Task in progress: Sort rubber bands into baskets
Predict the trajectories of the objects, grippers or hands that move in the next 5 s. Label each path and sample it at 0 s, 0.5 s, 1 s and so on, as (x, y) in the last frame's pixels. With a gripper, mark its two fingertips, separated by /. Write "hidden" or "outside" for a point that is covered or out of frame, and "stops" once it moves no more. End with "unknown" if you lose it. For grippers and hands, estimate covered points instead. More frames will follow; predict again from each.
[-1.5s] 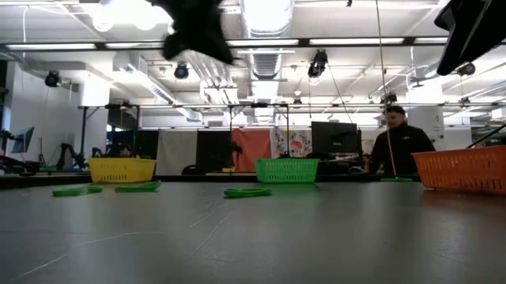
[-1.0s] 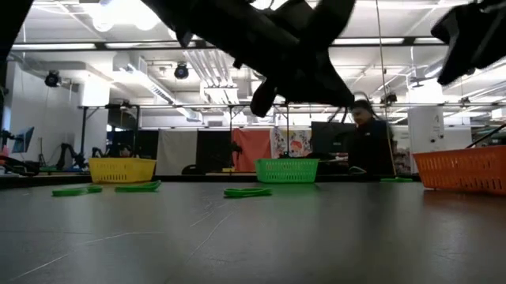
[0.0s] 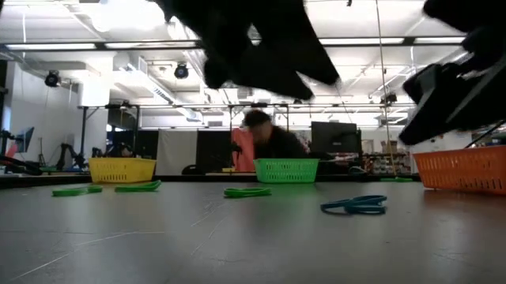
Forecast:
blue rubber band: (354, 205) (352, 202) (350, 200) (348, 197) (389, 141) (431, 85) (464, 101) (481, 123) (485, 133) (485, 136) hidden
left gripper: (310, 98)/(337, 81) (280, 102)/(304, 85) (251, 106)/(272, 90) (221, 110)/(240, 94) (211, 66)/(223, 55) (200, 21)/(206, 16) (196, 23)/(207, 12) (194, 29)/(208, 15) (194, 30)/(208, 16) (194, 30)/(209, 16) outside
right gripper: (400, 138)/(410, 144) (377, 159)/(386, 166) (355, 179)/(362, 187) (332, 200)/(338, 209) (370, 141)/(376, 148) (409, 83)/(414, 88) (447, 93)/(452, 96) (473, 113)/(478, 116) (484, 125)/(490, 128) (483, 135)/(491, 138) (469, 149)/(478, 152)

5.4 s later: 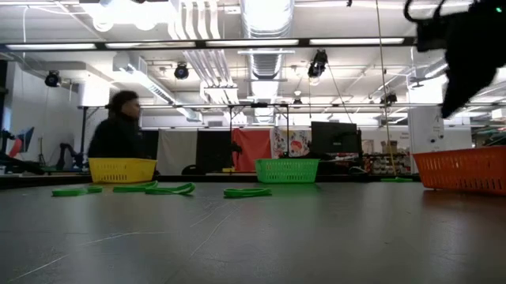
green rubber band: (247, 192) (247, 192) (247, 192) (243, 187) (241, 161) (250, 153) (266, 158) (283, 162) hidden hidden hidden
left gripper: outside (128, 93)/(132, 83) (144, 135)/(149, 129) (162, 168)/(167, 164) (157, 181)/(162, 176) (158, 182)/(163, 178) (162, 175)/(167, 171) (166, 169)/(171, 165) (168, 145)/(173, 139) (142, 174)/(148, 169) (131, 187)/(136, 183)
right gripper: (442, 116)/(447, 118) (314, 77)/(309, 96) (245, 167)/(251, 172) (226, 184)/(232, 191) (236, 157)/(240, 162) (248, 149)/(253, 153) (263, 153)/(268, 156) (278, 158)/(283, 159) (276, 159)/(295, 160) (254, 116)/(271, 119) (211, 146)/(222, 151)

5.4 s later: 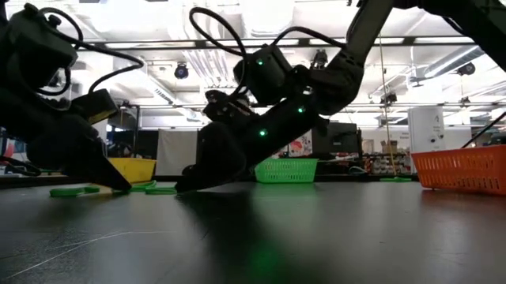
green rubber band: (172, 189) (208, 152) (244, 115) (272, 144) (289, 161) hidden hidden hidden hidden hidden hidden
green rubber band: (77, 191) (77, 191) (77, 191) (77, 191) (77, 191) (77, 191) (77, 192) (94, 180) (137, 152) (212, 125) (267, 133)
left gripper: (126, 191)/(131, 187) (130, 191)/(136, 187) (135, 191)/(140, 187) (95, 179)/(102, 177) (72, 175)/(81, 174) (76, 183)/(84, 180) (79, 190)/(86, 187) (96, 180)/(102, 176) (133, 143)/(139, 140) (209, 114)/(214, 111) (266, 124)/(270, 121)
right gripper: (175, 186)/(179, 192) (208, 148)/(213, 153) (240, 110)/(246, 114) (269, 139)/(274, 141) (284, 147)/(291, 149) (281, 126)/(289, 129) (278, 104)/(288, 108) (281, 88)/(291, 94) (293, 83)/(299, 89) (300, 130)/(306, 138) (287, 166)/(297, 175)

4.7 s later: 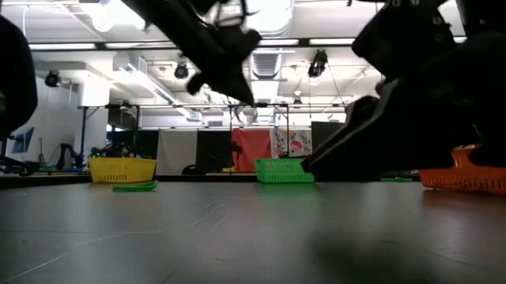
green rubber band: (250, 115) (272, 144) (278, 160) hidden hidden hidden hidden hidden hidden hidden hidden
green plastic basket: (287, 170) (286, 170) (285, 170) hidden (274, 170) stops
left gripper: (250, 105)/(254, 102) (270, 136)/(274, 134) (276, 159)/(280, 156) (271, 162)/(279, 160) (260, 159)/(276, 157) (255, 145)/(275, 143) (254, 119)/(273, 116) (226, 119)/(244, 116) (182, 138)/(198, 135) (137, 158)/(152, 155) (132, 176)/(149, 172)
right gripper: (300, 163)/(309, 173) (270, 173)/(279, 185) (227, 186)/(245, 198) (189, 177)/(225, 186) (163, 149)/(206, 163) (153, 137)/(198, 153) (164, 151)/(190, 165) (162, 146)/(182, 158) (147, 120)/(177, 132) (132, 94)/(173, 107) (124, 109)/(170, 116)

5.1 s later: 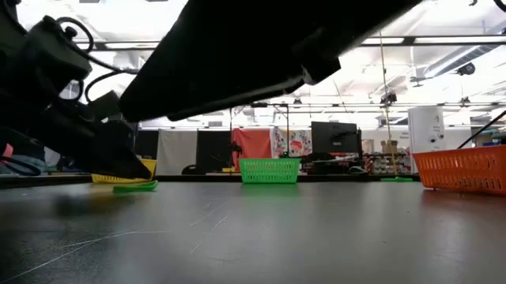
green rubber band: (135, 188) (135, 188) hidden hidden (208, 106) (236, 142) (249, 152) (262, 161) hidden hidden hidden
left gripper: (133, 179)/(151, 176) (139, 189)/(159, 185) (157, 170)/(170, 165) (176, 151)/(181, 145) (212, 110)/(217, 106) (240, 140)/(244, 138) (251, 150)/(256, 148) (261, 160)/(267, 159) (262, 160)/(274, 159) (260, 151)/(276, 149) (255, 117)/(265, 111)
right gripper: (123, 114)/(170, 119) (116, 120)/(166, 121) (137, 144)/(168, 149) (158, 168)/(171, 177) (318, 35)/(327, 44) (351, 23)/(357, 28) (350, 34)/(356, 39) (348, 45)/(354, 50) (327, 32)/(332, 37) (313, 32)/(326, 33) (336, 89)/(367, 80)

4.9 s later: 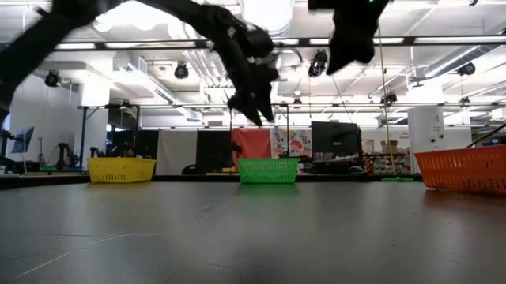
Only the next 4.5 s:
green rubber band: (398, 180) (398, 180) (398, 180) (398, 180) (397, 179) (340, 135) (291, 145) hidden hidden hidden
left gripper: (260, 126)/(272, 121) (236, 87)/(238, 74) (221, 78)/(209, 58) (225, 84)/(219, 62) (234, 77)/(229, 54) (198, 67)/(188, 46) (195, 105)/(192, 93) (197, 138)/(199, 132) (197, 144)/(200, 139) (197, 137)/(200, 132)
right gripper: (327, 74)/(366, 62) (365, 143)/(375, 143) (377, 176)/(397, 176) (374, 180)/(388, 180) (380, 179)/(384, 179) (332, 125)/(336, 125) (283, 135)/(287, 136) (258, 154)/(264, 155) (281, 146)/(291, 146) (357, 144)/(370, 140)

